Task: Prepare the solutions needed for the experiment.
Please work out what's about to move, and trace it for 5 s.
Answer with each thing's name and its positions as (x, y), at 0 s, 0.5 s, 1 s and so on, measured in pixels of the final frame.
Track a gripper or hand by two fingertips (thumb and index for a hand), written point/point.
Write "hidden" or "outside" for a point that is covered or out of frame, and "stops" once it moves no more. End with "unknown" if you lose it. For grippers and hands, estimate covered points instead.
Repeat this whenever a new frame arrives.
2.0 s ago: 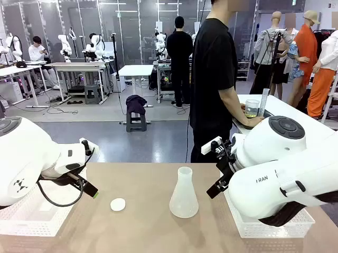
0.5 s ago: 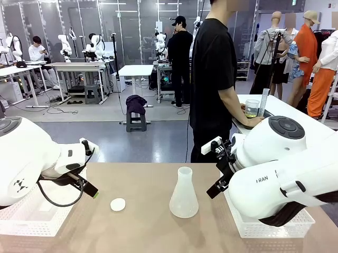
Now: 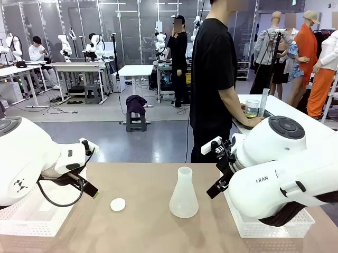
clear graduated cylinder: (263, 104) (263, 104) (263, 104) (263, 104) (262, 103) (255, 99) (231, 101) (192, 102) (156, 103) (148, 110) (151, 123)
clear plastic beaker: (252, 109) (252, 109) (252, 109) (252, 109) (252, 108) (250, 105) (242, 105) (213, 109) (184, 110) (182, 119) (193, 137)
hand on the left: (259, 116)/(264, 119) (259, 116)/(264, 119) (259, 116)/(264, 119) (259, 115)/(264, 118) (258, 110)/(263, 113) (252, 105)/(256, 108) (229, 105)/(234, 110) (192, 107)/(195, 112) (158, 109)/(159, 113) (152, 117)/(152, 122) (154, 133)/(152, 137)
hand on the right: (246, 105)/(247, 109) (246, 105)/(247, 109) (246, 105)/(247, 109) (246, 104)/(247, 108) (248, 99)/(248, 104) (245, 96)/(248, 100) (238, 95)/(242, 99) (213, 99)/(219, 102) (187, 99)/(192, 104) (187, 107)/(191, 112) (199, 122)/(203, 129)
robot's left gripper: (94, 196)/(78, 184) (101, 196)/(84, 186) (110, 175)/(95, 172) (106, 167)/(94, 169) (108, 167)/(95, 168) (106, 152)/(101, 160) (93, 145)/(102, 159) (88, 137)/(100, 152) (93, 133)/(101, 152) stops
robot's right gripper: (229, 182)/(211, 195) (228, 181)/(210, 192) (229, 165)/(209, 167) (232, 161)/(214, 158) (231, 161)/(213, 158) (222, 154)/(213, 141) (215, 149)/(212, 130) (213, 151)/(215, 131) (212, 156)/(213, 136) (212, 158)/(213, 138) (218, 154)/(211, 142)

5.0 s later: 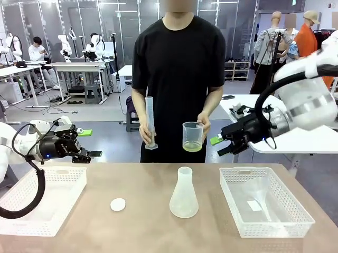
clear graduated cylinder: (151, 123) (142, 131) (133, 138) (131, 140) (129, 142) (130, 143) (132, 144) (133, 144) (133, 144) (134, 143) (136, 142)
clear plastic beaker: (193, 137) (190, 145) (181, 149) (178, 149) (178, 150) (179, 151) (178, 155) (176, 156) stops
hand on the left: (154, 133)/(152, 137) (147, 141)/(143, 145) (138, 148)/(134, 151) (137, 149)/(134, 153) (135, 151)/(133, 155) (137, 152)/(134, 156) (139, 153)/(135, 157) (139, 153)/(136, 157) (140, 153)/(136, 157) stops
hand on the right: (199, 122)/(203, 129) (197, 129)/(202, 136) (185, 132)/(191, 138) (182, 131)/(188, 137) (182, 132)/(187, 137) (183, 134)/(188, 138) (183, 137)/(189, 143) (183, 139)/(188, 146) stops
robot's right gripper: (218, 154)/(211, 142) (239, 161)/(233, 160) (237, 160)/(231, 158) (249, 164)/(247, 168) (256, 171)/(258, 179) (261, 177)/(264, 186) (261, 179)/(266, 184) (261, 183)/(267, 187) (262, 187)/(265, 189) (262, 189)/(263, 189) (262, 189)/(262, 189)

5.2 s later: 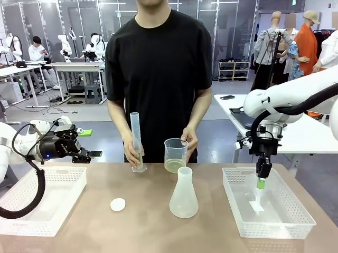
clear plastic funnel: (258, 187) (252, 177) (252, 165) (253, 152) (253, 147) (249, 146) (234, 143) (212, 140) (199, 140) (188, 142) (183, 142)
robot's right gripper: (261, 188)/(261, 189) (253, 177)/(253, 177) (254, 151)/(254, 151) (254, 147)/(254, 147) (254, 147)/(254, 147) (254, 146)/(254, 147) (233, 140)/(234, 141) (219, 137)/(219, 138) (198, 144)/(199, 144) (197, 144)/(198, 145) (193, 145)/(194, 145)

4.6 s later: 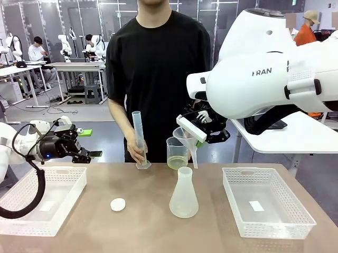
clear plastic funnel: (188, 142) (181, 142) (176, 143) (178, 146) (181, 149) (181, 153) (182, 159) (182, 162) (183, 163) stops
robot's right gripper: (197, 144)/(198, 145) (191, 144)/(191, 145) (185, 145)/(185, 146) (186, 147)/(186, 148) (189, 151)/(189, 152) (189, 156)/(190, 156) (190, 162)/(191, 163) (190, 165)/(191, 165) (190, 166)/(191, 167) (186, 164)/(192, 170) (186, 164)/(197, 175)

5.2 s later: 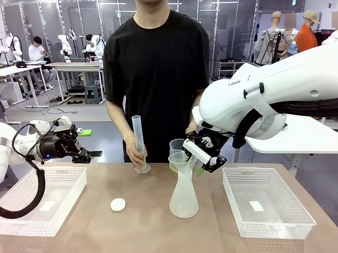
clear graduated cylinder: (139, 144) (139, 144) (140, 144) (140, 143) (137, 144) (136, 143) (136, 142) (138, 141) (142, 140) (146, 140) (149, 139)
clear plastic beaker: (180, 155) (181, 155) (181, 154) (182, 154) (186, 153) (182, 148) (182, 145) (190, 137) (198, 134) (202, 134) (205, 135)
hand on the left: (146, 152)/(143, 157) (146, 152)/(142, 157) (147, 152)/(143, 157) (147, 151)/(142, 155) (144, 150)/(140, 155) (142, 146)/(137, 153) (140, 144)/(137, 152) (138, 139)/(137, 147) (137, 135)/(139, 144) (138, 133)/(143, 144) (139, 132)/(145, 144)
hand on the right: (187, 137)/(193, 144) (187, 137)/(193, 144) (188, 136)/(194, 143) (189, 135)/(195, 143) (191, 133)/(198, 141) (182, 132)/(194, 138) (185, 132)/(194, 135) (195, 125)/(202, 129) (203, 120)/(210, 128) (206, 118)/(214, 129) (207, 118)/(216, 131)
robot's right gripper: (185, 164)/(197, 175) (185, 163)/(197, 174) (184, 163)/(198, 175) (181, 158)/(197, 173) (192, 136)/(207, 153) (216, 129)/(225, 145) (215, 129)/(223, 145) (232, 130)/(232, 137) (258, 148)/(250, 141) (255, 160)/(250, 144) (253, 158)/(250, 140)

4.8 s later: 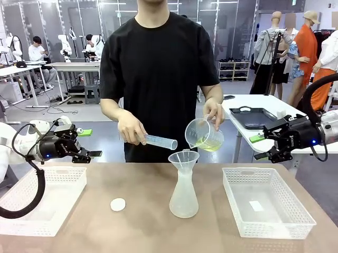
clear graduated cylinder: (149, 140) (150, 139) (150, 139) (149, 138) (150, 137) (151, 136) (151, 135) (152, 133) (153, 132) (152, 132) (146, 133)
hand on the left: (138, 132)/(145, 144) (139, 132)/(145, 143) (139, 132)/(144, 143) (139, 131)/(144, 143) (139, 130)/(145, 142) (139, 130)/(145, 141) (139, 128)/(146, 140) (139, 124)/(147, 137) (140, 121)/(148, 135) (140, 122)/(148, 135) (140, 128)/(144, 138)
hand on the right: (208, 118)/(217, 130) (206, 119)/(215, 131) (205, 120)/(215, 132) (203, 119)/(214, 131) (203, 118)/(213, 128) (202, 117)/(212, 127) (200, 117)/(211, 126) (195, 117)/(206, 126) (189, 119)/(200, 126) (189, 120)/(200, 126) (192, 124)/(202, 128)
robot's right gripper: (254, 158)/(251, 140) (253, 159)/(250, 141) (248, 169)/(245, 151) (244, 167)/(243, 148) stops

